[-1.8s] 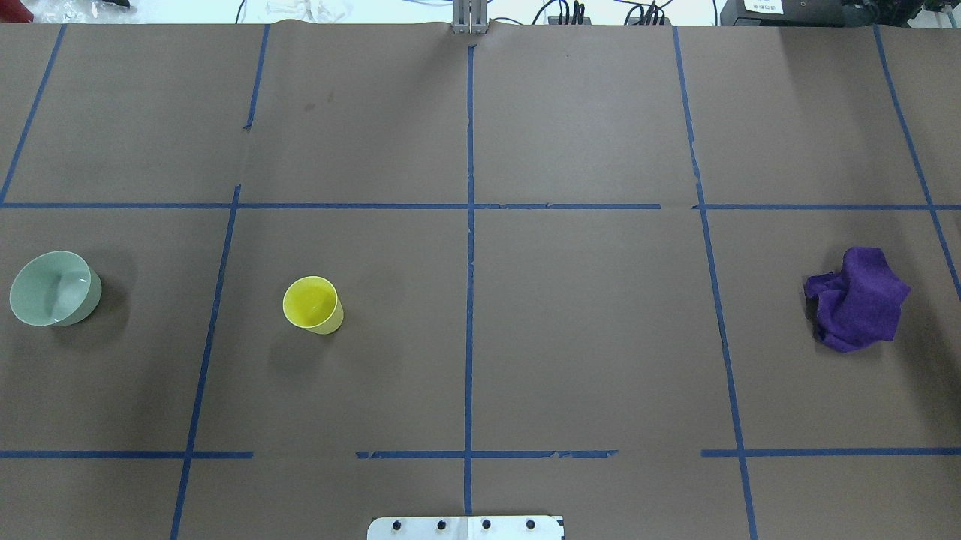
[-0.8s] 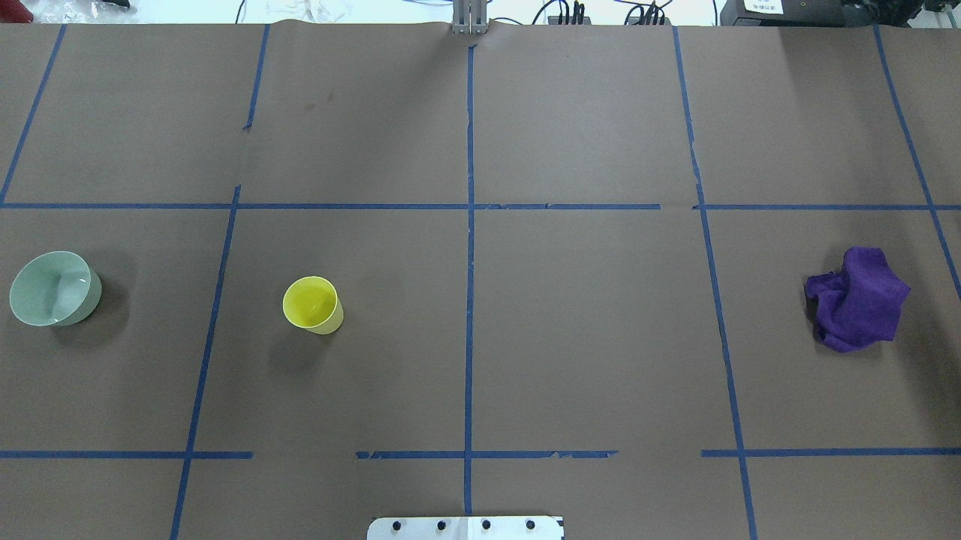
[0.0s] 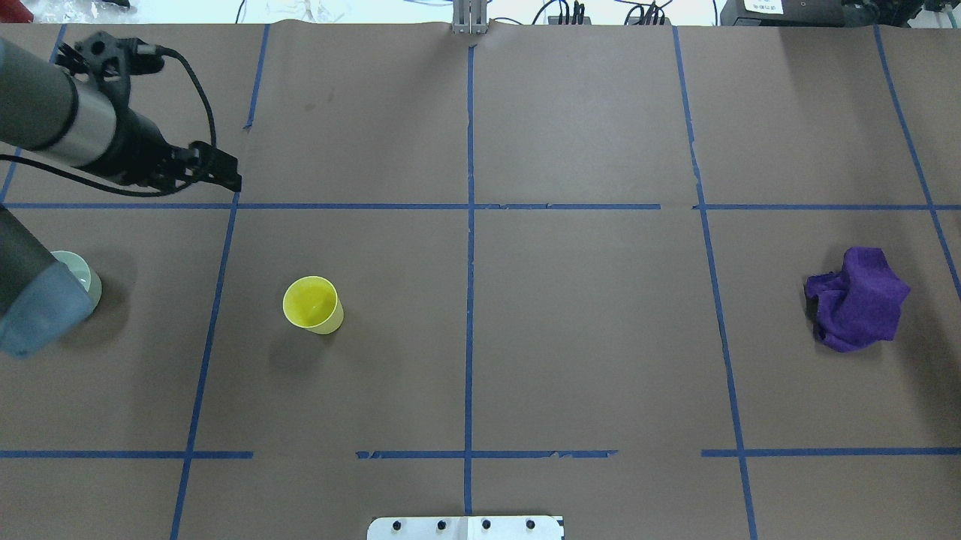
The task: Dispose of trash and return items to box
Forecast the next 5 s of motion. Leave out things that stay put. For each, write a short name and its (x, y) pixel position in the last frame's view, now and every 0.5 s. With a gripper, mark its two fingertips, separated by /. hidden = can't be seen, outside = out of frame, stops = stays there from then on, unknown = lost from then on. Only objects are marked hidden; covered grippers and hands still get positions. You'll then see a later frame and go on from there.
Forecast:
yellow cup: (312, 305) (312, 305) (312, 305) (312, 306) (253, 247) (99, 147) (4, 111) hidden hidden hidden hidden
purple cloth: (857, 300) (857, 300) (857, 300) (857, 300) (857, 300) (857, 300) (857, 300) (856, 300) (856, 298) (883, 259) (910, 220)
left gripper: (240, 186)/(234, 162) (314, 273)/(314, 256) (319, 305)/(319, 291) (305, 312)/(310, 298) (228, 256)/(237, 245) outside outside outside outside outside outside
right gripper: outside outside outside outside (947, 198)/(958, 187) (906, 228)/(918, 214) (871, 265)/(882, 247) (863, 300)/(868, 285) (874, 293)/(877, 281) (918, 250)/(928, 238) outside

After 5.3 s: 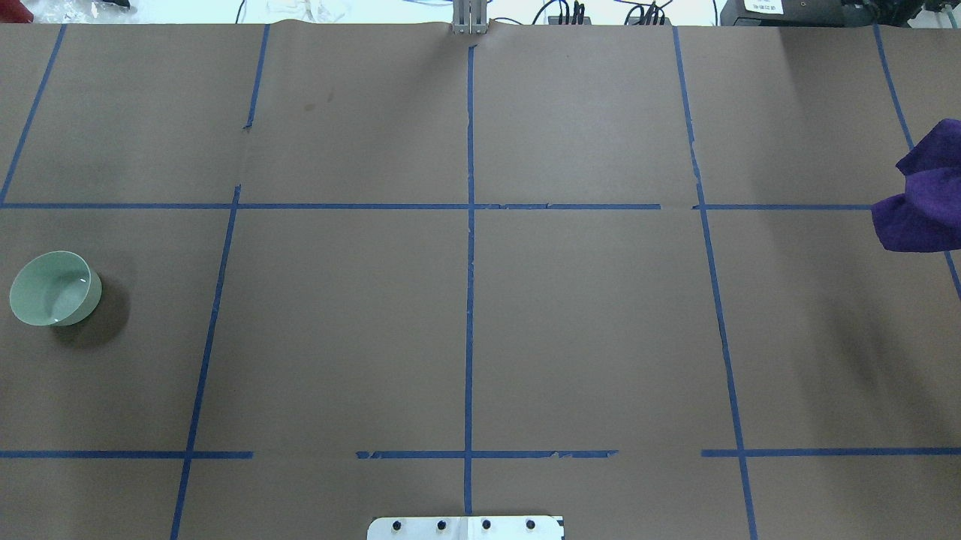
pale green bowl: (56, 288) (56, 288) (56, 288) (56, 288) (56, 288) (56, 288) (56, 288) (60, 298) (65, 308) (53, 299) (25, 271)
left gripper: outside outside outside outside outside outside (34, 291)/(18, 297) (40, 297)/(25, 302) (47, 303)/(32, 308) (50, 306)/(36, 310) outside

